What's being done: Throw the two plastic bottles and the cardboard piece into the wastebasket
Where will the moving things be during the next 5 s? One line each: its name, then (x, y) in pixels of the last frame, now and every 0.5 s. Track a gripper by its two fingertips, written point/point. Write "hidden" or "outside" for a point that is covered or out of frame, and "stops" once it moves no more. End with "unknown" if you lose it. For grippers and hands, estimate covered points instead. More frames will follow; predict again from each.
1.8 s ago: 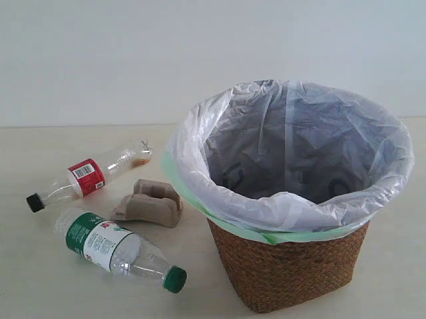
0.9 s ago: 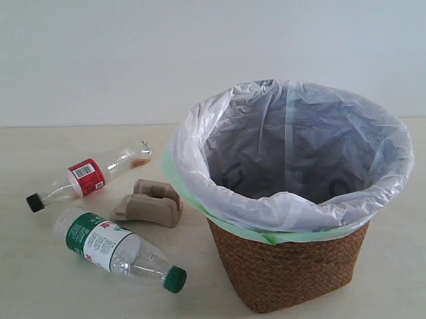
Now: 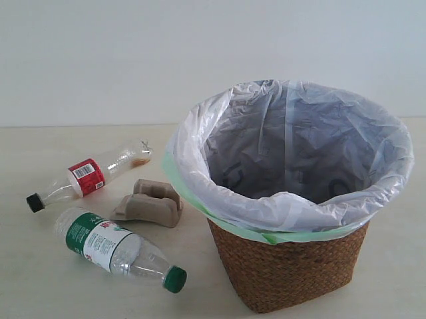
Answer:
robot's left gripper: outside outside outside outside outside outside (36, 171)/(37, 173) (39, 216)/(37, 219) (79, 201)/(78, 203) (83, 190)/(75, 209) (98, 180)/(95, 202)

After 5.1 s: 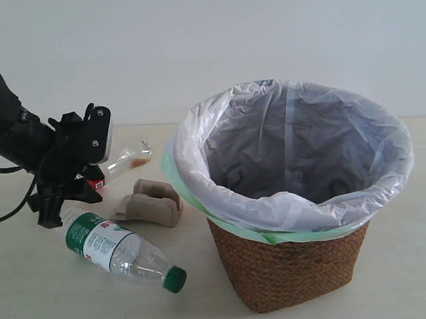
green-label plastic bottle: (116, 249) (116, 249) (116, 249) (116, 249) (116, 249) (120, 240) (120, 249) (121, 254) (121, 249) (79, 195) (39, 148)
robot's left gripper: (100, 180)/(97, 201) (82, 207)/(75, 229) (81, 208)/(74, 230) (79, 209)/(69, 240) (84, 214)/(72, 255) (83, 220)/(71, 261) (89, 238)/(82, 279) (83, 249)/(74, 286) (93, 274)/(96, 307) (41, 224)/(62, 251) outside/(37, 162)

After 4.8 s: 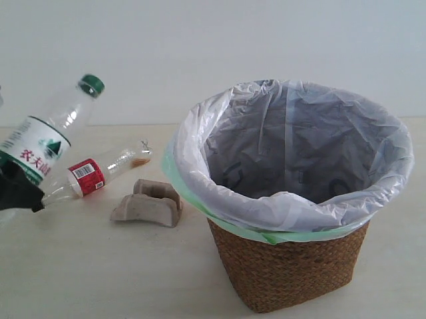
robot's left gripper: (1, 188)/(36, 204) outside/(0, 139) outside outside outside outside outside outside outside outside outside

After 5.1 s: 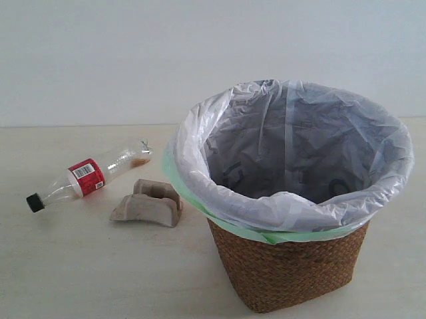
robot's left gripper: outside outside (66, 100)/(108, 103) outside outside/(79, 8) outside/(73, 156) (76, 164)/(117, 216) (47, 163)/(101, 206) (32, 137)/(67, 178) (51, 135)/(84, 171) (64, 152)/(92, 186)

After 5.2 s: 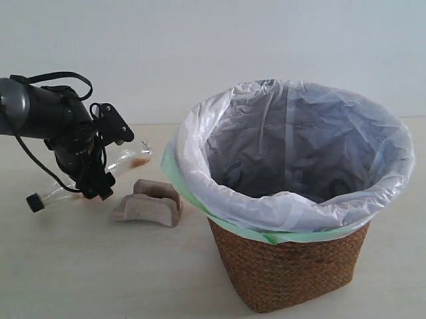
red-label plastic bottle: (93, 175) (91, 173) (85, 161) (60, 102) (1, 90) hidden (170, 7) (290, 144) (321, 179) stops
robot's left gripper: (70, 155)/(97, 189) (74, 167)/(93, 191) (67, 157)/(88, 177) (41, 107)/(76, 116) outside outside (86, 22)/outside (110, 4)/outside (96, 20)/outside (99, 103)/(120, 83) (100, 139)/(129, 120)

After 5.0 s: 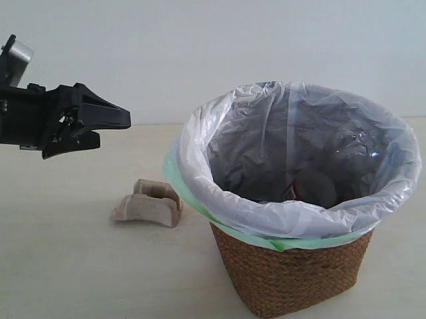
robot's left gripper: (100, 139)/(129, 120) (100, 147)/(126, 128) (113, 171)/(135, 152) (133, 156)/(142, 127) (133, 153)/(142, 130) (133, 142)/(142, 147) (130, 90)/(146, 109) (76, 80)/(113, 87) (49, 103)/(91, 103) (33, 125)/(78, 117) (36, 136)/(81, 133)

